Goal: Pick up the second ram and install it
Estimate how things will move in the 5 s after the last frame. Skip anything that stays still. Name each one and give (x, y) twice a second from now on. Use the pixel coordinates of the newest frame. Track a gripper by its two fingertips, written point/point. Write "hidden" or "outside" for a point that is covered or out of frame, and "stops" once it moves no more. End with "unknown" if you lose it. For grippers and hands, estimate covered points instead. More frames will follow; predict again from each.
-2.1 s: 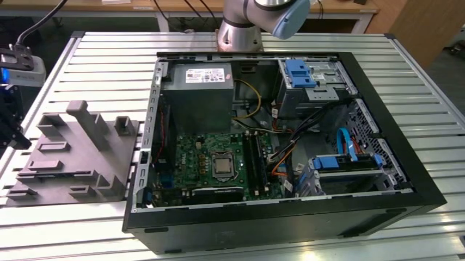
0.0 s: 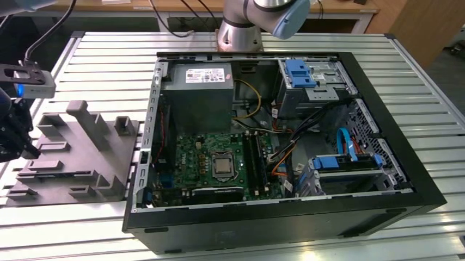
gripper: (38, 163)/(38, 163) (39, 164)/(39, 165) (41, 166)/(41, 166) (42, 168)/(42, 169) (43, 170)/(43, 170) (45, 172)/(45, 172) (47, 174)/(46, 174) (47, 175)/(47, 175) (48, 175)/(47, 175) stops

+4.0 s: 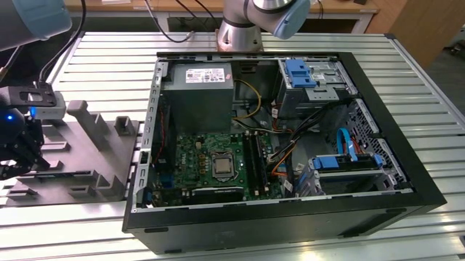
gripper: (48, 175)/(47, 175) (49, 176)/(49, 176) (50, 177)/(50, 177) (50, 177)/(50, 178) (50, 178)/(50, 178) (52, 174)/(48, 183) (53, 173)/(48, 185) (55, 174)/(50, 186) stops

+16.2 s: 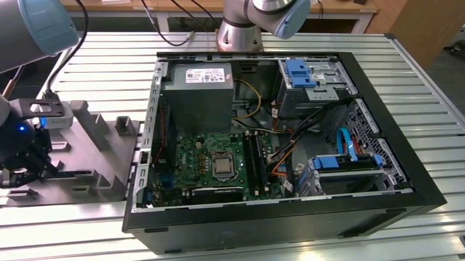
RAM stick: (55, 175) (55, 174) (55, 174) (55, 174) (54, 173) (53, 173) (53, 172) (52, 172) (51, 170) (49, 168) (47, 166)
gripper: (56, 179)/(56, 180) (56, 179)/(55, 180) (56, 179)/(55, 180) (55, 179)/(55, 180) (54, 178)/(53, 178) (54, 178)/(53, 178) (54, 177)/(54, 178) (53, 177)/(53, 178) (51, 175)/(51, 176) (48, 173)/(48, 174) (45, 170)/(45, 171)

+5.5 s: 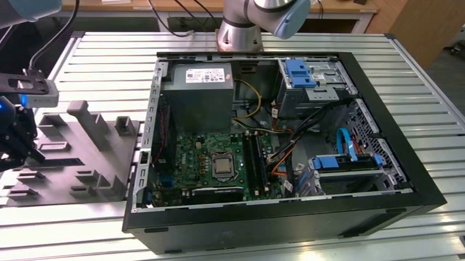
RAM stick: (44, 163) (40, 159) (37, 156) (34, 153) (33, 152) (32, 152) (31, 152) (29, 150) (24, 146) (18, 140) (11, 133)
gripper: (42, 168)/(41, 168) (38, 164)/(37, 165) (33, 161)/(33, 162) (29, 158)/(29, 158) (29, 157)/(28, 158) (27, 157)/(27, 158) (27, 157)/(27, 158) (26, 155)/(25, 156) (20, 151)/(20, 152) (13, 145)/(12, 146) (4, 138)/(4, 139)

